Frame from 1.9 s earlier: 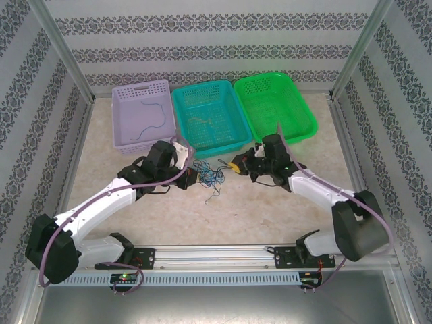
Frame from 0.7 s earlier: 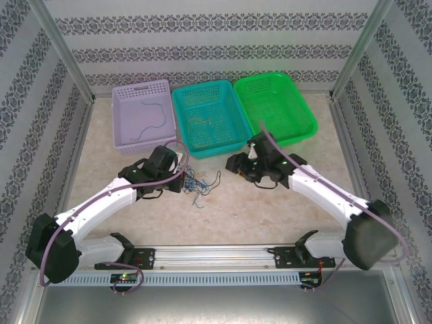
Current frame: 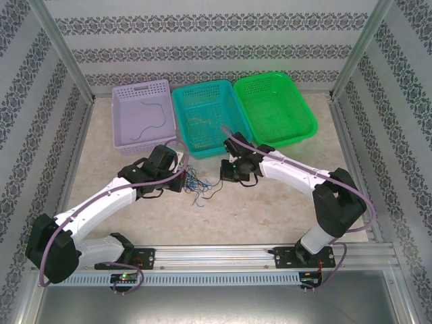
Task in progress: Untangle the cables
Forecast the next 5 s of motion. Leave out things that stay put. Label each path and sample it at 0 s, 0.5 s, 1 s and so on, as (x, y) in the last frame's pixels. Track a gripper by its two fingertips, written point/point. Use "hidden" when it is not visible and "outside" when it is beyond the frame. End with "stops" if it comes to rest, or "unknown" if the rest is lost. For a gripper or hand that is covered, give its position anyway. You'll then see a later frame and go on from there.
black cable: (208, 188) (228, 164) (225, 175) (223, 186) (225, 184) (227, 180) (229, 170) (230, 177) stops
blue cable: (197, 186) (207, 170) (204, 176) (200, 182) (202, 180) (201, 177) (189, 170) (184, 176) (190, 175) (192, 177) (193, 178)
tangle of blue and black cables: (194, 186) (198, 173) (196, 176) (194, 180) (195, 178) (193, 176) (177, 172) (174, 179) (182, 180) (183, 182) (183, 183)
robot's left gripper: (183, 180)/(183, 180) (182, 174)/(182, 174) (173, 178)/(177, 179) (170, 181)/(184, 176) (186, 190)/(197, 180) (183, 184)/(183, 184) (169, 176)/(169, 176) (156, 193)/(160, 189) (149, 194)/(154, 190) (164, 182)/(178, 171) (175, 181)/(185, 179)
robot's right gripper: (224, 177)/(224, 177) (254, 159)/(255, 159) (250, 165)/(251, 165) (244, 174)/(245, 174) (244, 174)/(245, 174) (256, 169)/(257, 169) (268, 165)/(268, 165) (266, 167)/(266, 167) (272, 169)/(272, 169) stops

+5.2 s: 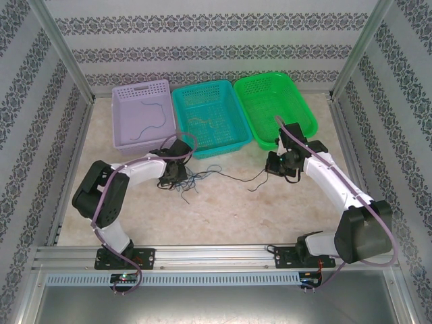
black cable: (233, 178) (271, 162) (260, 167) (252, 169) (238, 166) (221, 163) (207, 160) (208, 158) (213, 157) (199, 159) (207, 142)
blue cable: (193, 178) (159, 181) (165, 181) stops
tangle of blue and black cables: (182, 183) (155, 189) (161, 188) stops
robot's left gripper: (175, 179)/(175, 179) (143, 186)/(143, 186) (153, 190)/(163, 181) (165, 164)/(176, 149) (205, 153)/(212, 132) (222, 133)/(223, 115) (225, 135)/(225, 122) (224, 137)/(224, 128) (224, 136)/(224, 136) (214, 132)/(214, 132) (215, 120)/(215, 120)
robot's right gripper: (269, 170)/(270, 170) (298, 156)/(298, 157) (289, 156)/(289, 156) (282, 156)/(283, 156) (261, 137)/(262, 137) (236, 137)/(237, 137) (229, 137)/(230, 137) (228, 141)/(229, 141) (224, 147)/(225, 147) (210, 150)/(211, 150) (223, 140)/(226, 139)

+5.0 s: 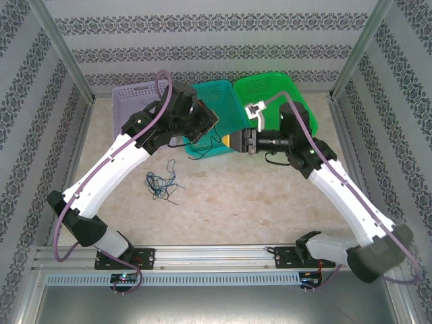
black cable: (207, 142) (209, 140) (211, 138) (211, 133) (213, 132) (225, 129) (249, 117) (283, 96) (286, 106) (275, 107) (271, 106)
robot's left gripper: (215, 120)/(215, 120) (217, 114)/(217, 114) (218, 114)/(218, 114) (211, 104)/(212, 104) (218, 97)/(218, 97) (223, 91)/(223, 91) (217, 86)/(229, 76) (203, 106)/(215, 96) (191, 130)/(203, 120) (182, 137)/(194, 127) (176, 142)/(188, 131)
robot's right gripper: (223, 140)/(227, 139) (213, 163)/(220, 157) (205, 148)/(212, 145) (208, 149)/(209, 149) (209, 163)/(209, 163) (224, 154)/(224, 154) (249, 109)/(249, 109) (289, 68)/(289, 68) (285, 85)/(285, 85) (266, 86)/(266, 87) (261, 77)/(265, 90)

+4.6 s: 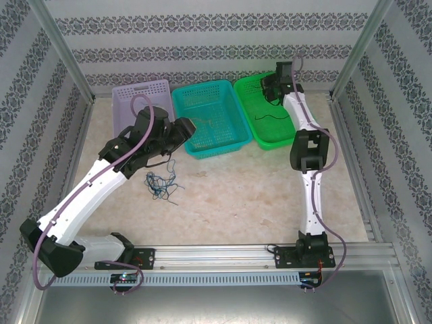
blue cable: (165, 181) (165, 181) (165, 181) (166, 181) (167, 181) (181, 190) (189, 193) (190, 194) (191, 194) (193, 194) (195, 193)
tangle of blue and black cables: (161, 186) (161, 186) (161, 186) (162, 186) (162, 187) (178, 197) (185, 201) (186, 201) (186, 202) (186, 197) (187, 196)
robot's left gripper: (180, 138)/(192, 128) (174, 143)/(187, 131) (148, 184)/(158, 171) (148, 191)/(158, 181) (149, 186)/(158, 179) (170, 191)/(170, 191) (177, 195)/(177, 195) (178, 195)/(179, 195) (179, 196)/(179, 196) (180, 188)/(180, 188) (182, 187)/(182, 187)
robot's right gripper: (263, 85)/(264, 86) (263, 75)/(267, 88) (250, 105)/(259, 114) (201, 192)/(212, 192) (182, 194)/(191, 195) (193, 180)/(203, 182) (199, 183)/(206, 183) (198, 185)/(203, 185) (197, 182)/(205, 181) (201, 179)/(211, 180) (209, 176)/(214, 180)

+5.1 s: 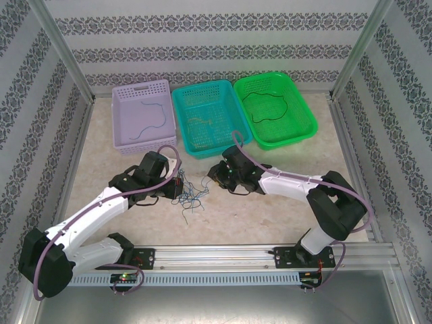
blue cable: (196, 192) (196, 192) (215, 182) (235, 173) (254, 171) (250, 174) (241, 188) (237, 200) stops
tangle of blue and black cables: (187, 196) (187, 196) (180, 197) (173, 197) (164, 190) stops
robot's left gripper: (182, 188)/(182, 188) (182, 187)/(182, 187) (178, 185)/(178, 185) (166, 188)/(167, 188) (154, 182)/(164, 181) (178, 168)/(191, 159) (208, 197)/(217, 180) (219, 205)/(224, 189) (218, 206)/(223, 193) (224, 207)/(227, 200) (222, 208)/(224, 203)
robot's right gripper: (210, 175)/(213, 179) (208, 174)/(211, 177) (227, 164)/(227, 164) (264, 150)/(264, 150) (269, 145)/(269, 146) (260, 148)/(260, 148) (247, 169)/(247, 169) (243, 180)/(243, 180) stops

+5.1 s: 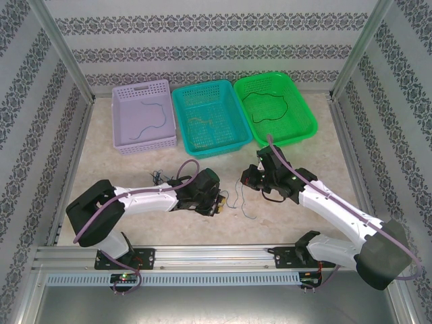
blue cable: (237, 200) (232, 195) (201, 174) (194, 172) (187, 170) (183, 176) (181, 172) (180, 170) (180, 170) (181, 167) (182, 161)
robot's left gripper: (222, 206)/(223, 203) (202, 193)/(202, 193) (147, 114)/(147, 114) (150, 101)/(150, 101) (144, 94)/(144, 94) (150, 123)/(150, 123) (149, 122)/(149, 122) (149, 122)/(149, 122) (150, 123)/(150, 123) (150, 123)/(150, 123) (147, 110)/(147, 110)
robot's right gripper: (242, 179)/(242, 179) (246, 178)/(246, 178) (225, 190)/(225, 190) (214, 197)/(214, 197) (207, 196)/(207, 196) (206, 196)/(211, 191) (215, 207)/(222, 199) (208, 207)/(218, 204) (202, 203)/(210, 206) (203, 210)/(207, 212) (215, 214)/(215, 214)

